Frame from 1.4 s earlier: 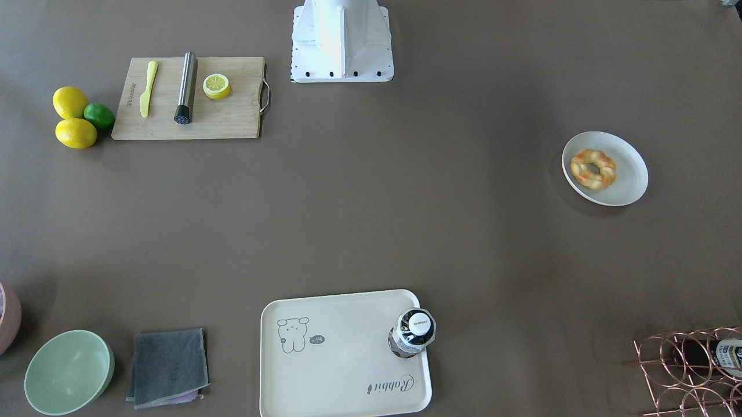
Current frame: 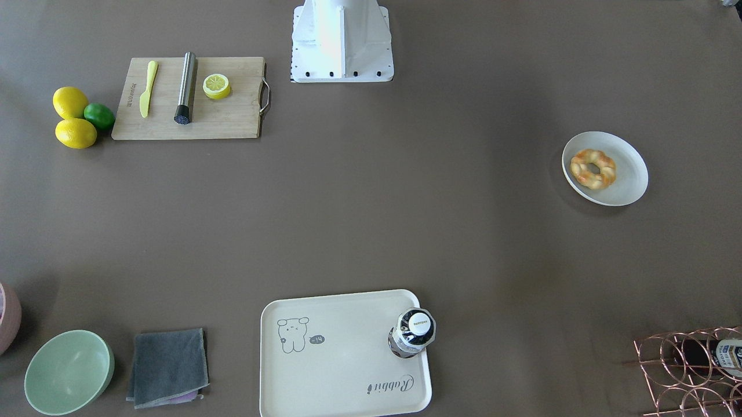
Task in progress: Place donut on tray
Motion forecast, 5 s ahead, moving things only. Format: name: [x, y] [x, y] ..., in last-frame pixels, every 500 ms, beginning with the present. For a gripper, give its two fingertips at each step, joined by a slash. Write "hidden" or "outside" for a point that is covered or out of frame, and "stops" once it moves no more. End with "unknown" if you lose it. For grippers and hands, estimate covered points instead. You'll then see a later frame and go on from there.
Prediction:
robot's left gripper: outside outside outside outside outside/[701, 164] [714, 175]/[675, 167] [680, 178]/[645, 169] [674, 178]/[640, 169] [667, 178]/[635, 168] [663, 178]/[634, 169] [647, 177]/[633, 173]
robot's right gripper: outside outside outside outside outside outside outside outside [27, 196]/outside [44, 200]/[6, 216] [56, 201]/[18, 218]

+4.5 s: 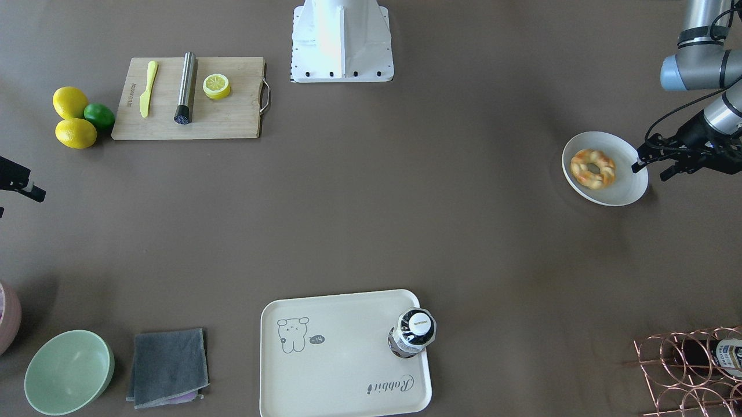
white round plate: [605, 169] [594, 166] [582, 162] [569, 161] [551, 166] [475, 167] [399, 169] [344, 162] [320, 155] [310, 150] [305, 148]
golden twisted donut: [592, 169] [581, 166] [570, 162] [557, 162] [538, 167] [466, 170] [394, 173] [340, 166] [316, 160] [306, 156] [301, 154]
robot's left gripper: [663, 178]/[634, 169] [648, 177]/[633, 173] [629, 173]/[628, 173] [607, 167]/[606, 167] [572, 180]/[571, 180] [522, 192]/[520, 192] [451, 179]/[450, 178] [385, 162]/[384, 162] [360, 153]/[358, 153] stops
robot's right gripper: [44, 200]/[6, 215] [56, 201]/[18, 218] [62, 201]/[24, 217] [75, 199]/[37, 216] [136, 202]/[98, 219] [248, 199]/[209, 213] [274, 173]/[237, 187] [267, 160]/[231, 172] [273, 153]/[238, 165] [272, 156]/[244, 165] [265, 160]/[240, 167]

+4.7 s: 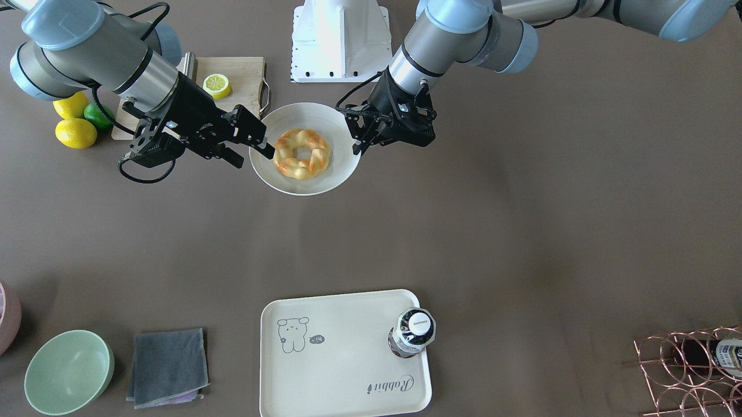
white round plate: [305, 148] [304, 148] [304, 148] [304, 149] [305, 150] [306, 151] [305, 154] [304, 156] [302, 163] [296, 182] [286, 223]
golden twisted donut: [301, 154] [300, 154] [299, 153] [300, 154] [301, 156] [302, 157] [302, 159] [302, 161] [299, 168] [293, 187] [283, 226]
robot's left gripper: [358, 151]/[357, 151] [359, 152]/[358, 152] [357, 151]/[355, 151] [359, 154]/[358, 154] [360, 156]/[359, 155] [360, 155]/[358, 155] [360, 155]/[357, 155] [370, 155]/[339, 146] [377, 156]/[337, 145] [382, 161]/[341, 150] [393, 168]/[352, 159]
robot's right gripper: [268, 158]/[241, 166] [266, 160]/[240, 167] [268, 158]/[244, 164] [267, 152]/[254, 155] [266, 153]/[253, 156] [262, 156]/[255, 158] [255, 161]/[253, 161] [256, 162]/[254, 163] [253, 167]/[251, 167] [251, 176]/[249, 177] [235, 198]/[233, 198]

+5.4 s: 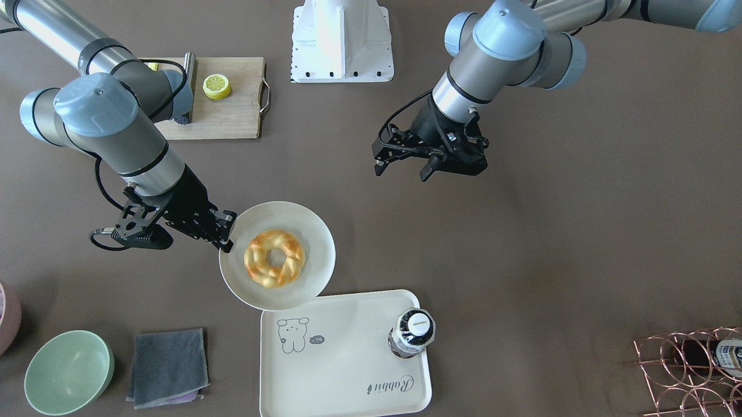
white round plate: [277, 256] [300, 298] [314, 332] [316, 352] [319, 366] [322, 364] stops
golden twisted donut: [275, 258] [298, 300] [311, 334] [313, 355] [315, 370] [318, 368] stops
robot's left gripper: [422, 178]/[380, 172] [481, 195]/[439, 190] [519, 206]/[475, 200] [523, 210]/[479, 205] [523, 213]/[479, 209] [523, 211]/[479, 206] [554, 216]/[511, 207] [605, 227]/[561, 224] [639, 220]/[595, 218] [730, 200]/[678, 196] outside/[736, 163]
robot's right gripper: [230, 252]/[228, 252] [259, 307]/[257, 307] [265, 350]/[263, 350] [270, 359]/[267, 359] [281, 356]/[261, 353] [231, 324]/[187, 312] [129, 265]/[78, 257] outside outside outside outside

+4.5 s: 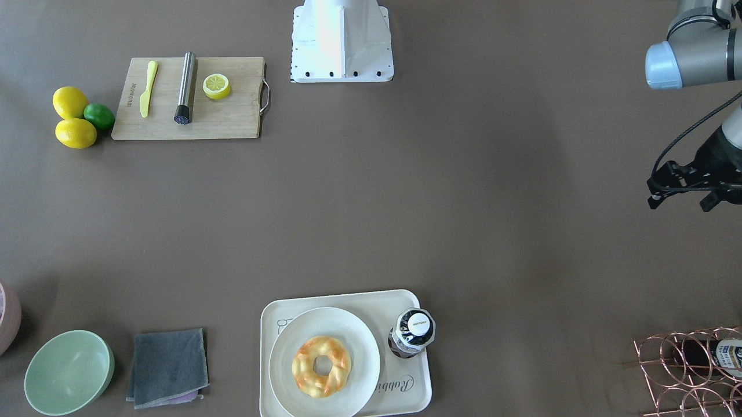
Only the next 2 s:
robot's left gripper: [726, 201]/[675, 197] outside/[735, 164] outside stops

